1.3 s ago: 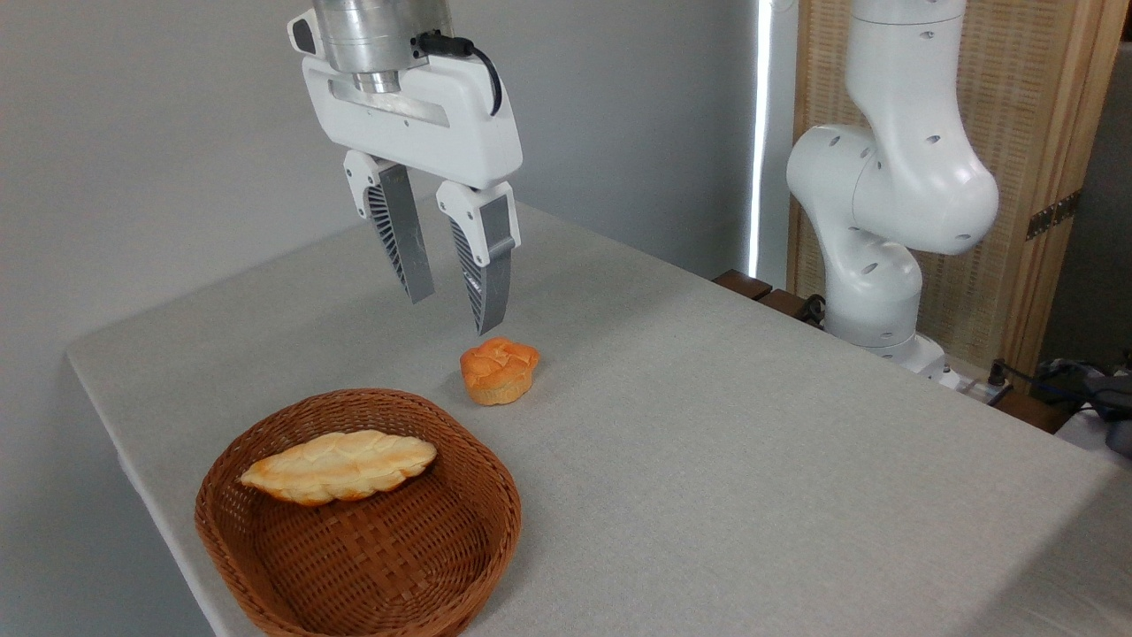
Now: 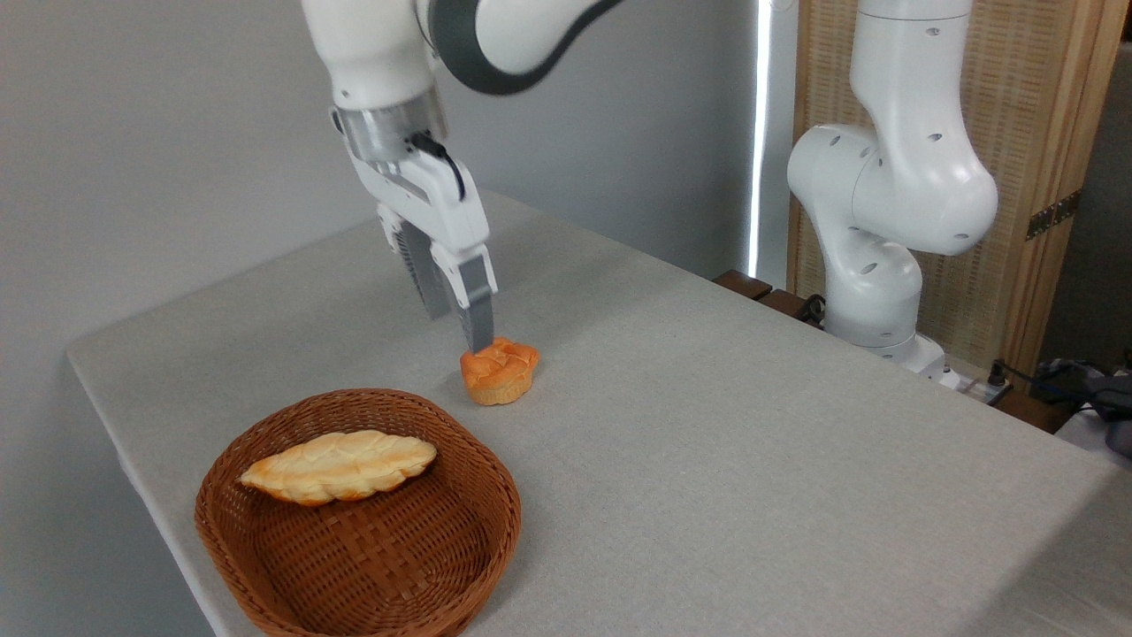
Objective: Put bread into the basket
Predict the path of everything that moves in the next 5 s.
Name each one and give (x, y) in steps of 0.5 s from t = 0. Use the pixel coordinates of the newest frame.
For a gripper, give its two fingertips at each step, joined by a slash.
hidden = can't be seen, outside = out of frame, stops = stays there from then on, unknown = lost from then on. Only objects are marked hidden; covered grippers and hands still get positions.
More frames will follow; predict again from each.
round orange bread bun: (499, 372) (499, 372) (497, 369) (497, 372) (467, 350) (399, 393) (387, 464) (387, 524) (354, 540) stops
robot gripper: (442, 315)/(481, 349) (481, 343)/(514, 375) (484, 353)/(516, 385) (488, 361)/(508, 380) (455, 334)/(478, 354) (386, 375)/(412, 398) (363, 395)/(395, 432) (361, 390)/(402, 440) (358, 345)/(410, 393) (406, 285)/(468, 321) (421, 283)/(488, 317)

